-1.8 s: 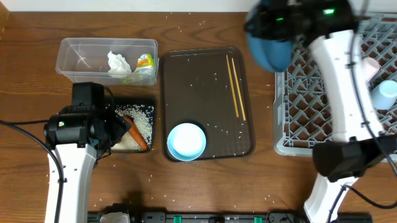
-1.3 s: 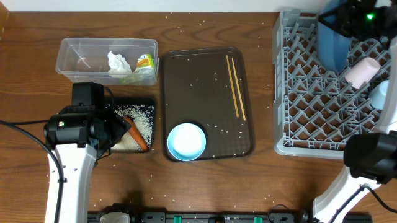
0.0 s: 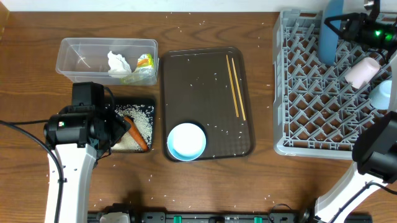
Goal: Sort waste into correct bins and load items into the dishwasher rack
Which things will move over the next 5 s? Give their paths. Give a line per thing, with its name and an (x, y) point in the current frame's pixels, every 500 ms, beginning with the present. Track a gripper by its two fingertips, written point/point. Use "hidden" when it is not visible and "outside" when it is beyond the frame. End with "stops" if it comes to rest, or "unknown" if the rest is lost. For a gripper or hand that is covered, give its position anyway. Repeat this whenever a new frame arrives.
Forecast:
dark blue plate: (331, 30) (329, 31) (327, 32) (338, 33) (349, 37) (349, 52) (348, 68) stops
robot's right gripper: (325, 20)/(325, 20) (321, 19)/(321, 19) (321, 26)/(321, 26) (337, 32)/(337, 32) (357, 35)/(375, 46) (352, 36)/(376, 48) (310, 35)/(334, 42) (204, 88)/(227, 79) (173, 140)/(185, 130) (165, 147)/(176, 140) (174, 128)/(185, 124)

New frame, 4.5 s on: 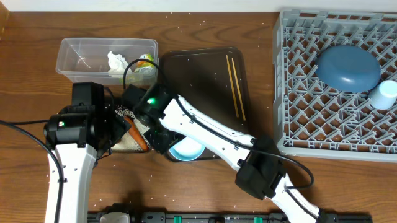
small light blue bowl: (187, 142) (186, 142) (185, 141) (187, 139) (203, 125) (212, 117) (212, 116) (212, 123) (227, 109) (283, 102) (332, 105)
robot's right gripper: (165, 147)/(176, 140) (174, 128)/(185, 124) (171, 132)/(182, 130) (184, 129)/(196, 127) (208, 114)/(221, 112) (193, 110)/(218, 106) (182, 127)/(203, 120) (198, 131)/(198, 131) (203, 113)/(203, 113) (262, 92)/(262, 92) (316, 100)/(316, 100)

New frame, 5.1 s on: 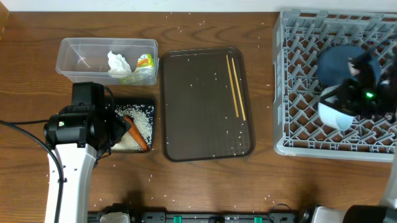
small light blue bowl: (336, 108) (333, 102) (331, 99) (333, 100) (340, 104) (351, 120) hidden hidden (351, 120) stops
robot's right gripper: (321, 99)/(321, 99) (328, 94)/(328, 94) (323, 91)/(323, 91) (327, 98)/(327, 98) (335, 105)/(335, 106) (346, 104)/(367, 127) (305, 102)/(331, 115) (242, 96)/(272, 99) (219, 93)/(248, 94) (215, 95)/(241, 92) (211, 98)/(232, 95)

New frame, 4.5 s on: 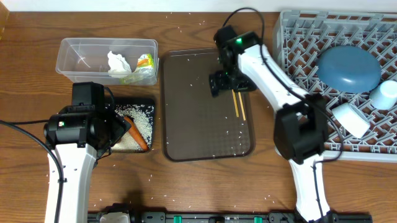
wooden chopstick: (232, 86) (232, 86) (232, 86) (232, 86) (226, 89) (221, 86) (282, 46) (289, 62) (289, 68) stops
robot's right gripper: (215, 95)/(241, 92) (211, 98)/(232, 95) (214, 96)/(235, 92) (215, 97)/(234, 94) (225, 97)/(225, 97) (224, 94)/(224, 94) (285, 52)/(285, 52) (292, 60)/(297, 61) (280, 68)/(295, 70) (231, 71)/(245, 70) (229, 85)/(241, 84)

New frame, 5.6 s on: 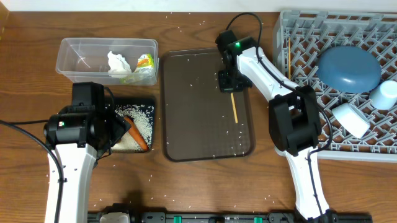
wooden chopstick: (231, 92) (257, 62) (306, 50) hidden hidden (289, 69) stops
robot's right gripper: (231, 90)/(231, 90) (261, 57)/(261, 57) (304, 50)/(305, 50) (292, 61)/(302, 63) (282, 82)/(289, 82) (278, 109)/(320, 110) (330, 147)/(370, 166) (332, 135)/(359, 164) (322, 138)/(342, 168) (322, 137)/(342, 168) (327, 143)/(347, 174)

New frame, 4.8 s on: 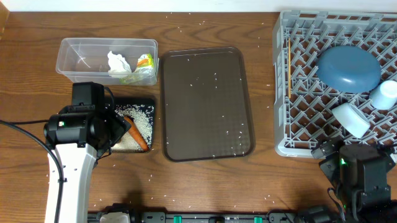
robot's left gripper: (94, 153)/(119, 128) (94, 153)/(119, 128) (94, 153)/(119, 128) (94, 153)/(119, 128) (94, 153)/(119, 128) (94, 153)/(119, 128) (94, 153)/(119, 128) (94, 153)/(119, 128) (94, 152)/(119, 127) (115, 138)/(139, 124) (119, 137)/(144, 130)
robot's right gripper: (322, 138)/(342, 168) (335, 145)/(354, 174) (295, 112)/(324, 113) (281, 124)/(311, 120) (278, 130)/(310, 123) (283, 128)/(316, 124) stops

